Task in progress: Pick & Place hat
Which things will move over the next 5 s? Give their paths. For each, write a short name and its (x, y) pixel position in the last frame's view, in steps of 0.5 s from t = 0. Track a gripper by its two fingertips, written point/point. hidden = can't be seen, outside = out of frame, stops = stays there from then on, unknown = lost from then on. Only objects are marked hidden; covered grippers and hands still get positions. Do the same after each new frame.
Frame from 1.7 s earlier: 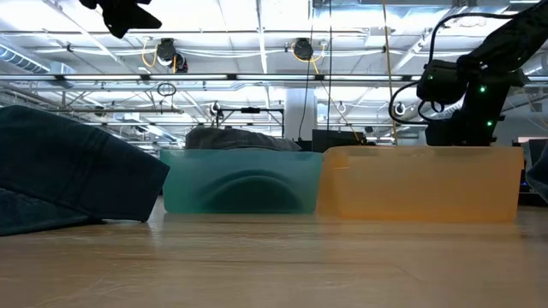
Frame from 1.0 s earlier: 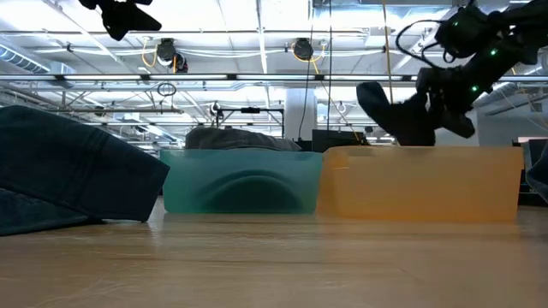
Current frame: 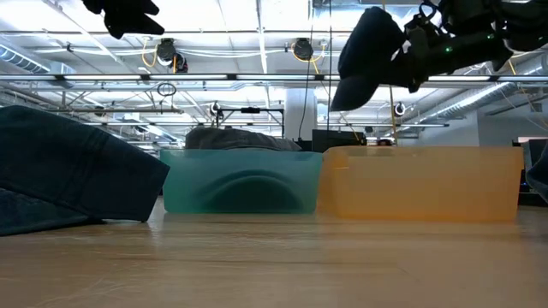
dark navy baseball cap: (367, 57) (356, 41) (344, 25) (331, 15) (321, 7) (293, 1) (266, 0) (265, 0) (296, 0) stops
robot's left gripper: (166, 32)/(162, 14) (167, 32)/(162, 13) (171, 6)/outside outside outside outside outside outside (270, 0)/outside outside outside
robot's right gripper: (368, 72)/(368, 72) (363, 62)/(363, 62) (363, 23)/(363, 23) (368, 14)/(368, 14) outside outside outside outside outside outside outside

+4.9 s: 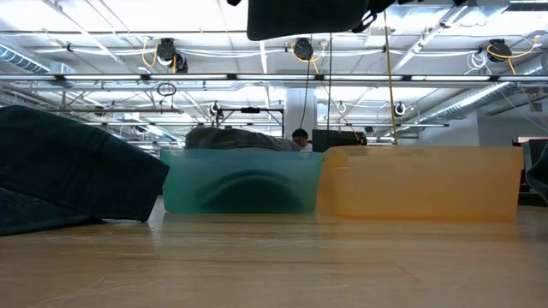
dark navy baseball cap: (304, 0) (276, 0) (248, 0) (233, 1) (271, 7) (293, 9) (294, 11) (315, 12) (343, 12) (371, 13) (377, 44)

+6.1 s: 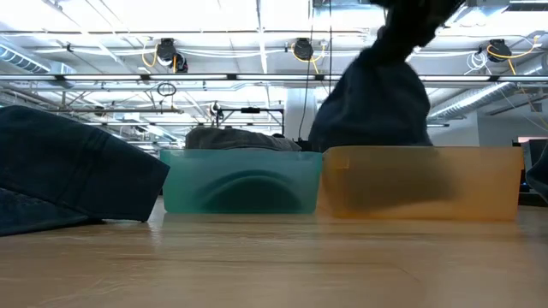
dark navy baseball cap: (377, 130) (388, 155) (398, 183) stops
robot's right gripper: (369, 63)/(369, 63) (372, 116)/(372, 116) (367, 109)/(367, 110) (376, 117)/(374, 121) (374, 105)/(370, 115) (365, 92)/(358, 101) (360, 84)/(352, 93) (370, 73)/(354, 90) (373, 62)/(353, 80) (479, 45)/(436, 88) outside/(546, 95)

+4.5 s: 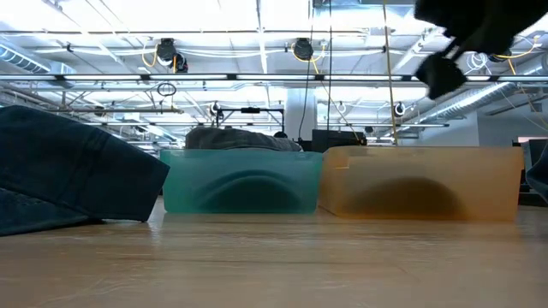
dark navy baseball cap: (544, 174) (544, 174) (544, 174) (544, 174) (545, 155) (538, 70) (483, 7) (396, 0) hidden hidden hidden
robot's right gripper: (479, 45)/(436, 88) outside/(546, 95) outside outside outside outside (480, 2)/(480, 2) outside outside outside outside

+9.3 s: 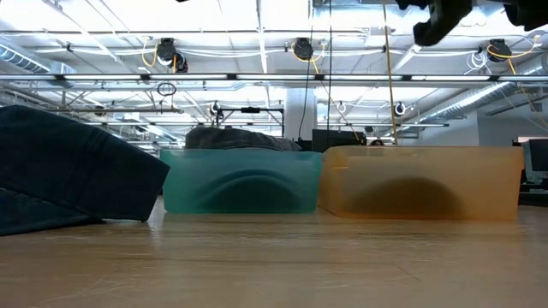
dark navy baseball cap: hidden hidden hidden hidden (376, 12) (330, 0) (329, 16) (345, 27) (374, 84) (379, 56) (393, 104)
robot's left gripper: outside outside outside outside outside (174, 23)/(170, 10) (165, 6)/outside outside stops
robot's right gripper: outside outside outside outside outside outside outside outside (384, 18)/(384, 18) outside (403, 28)/(403, 28)

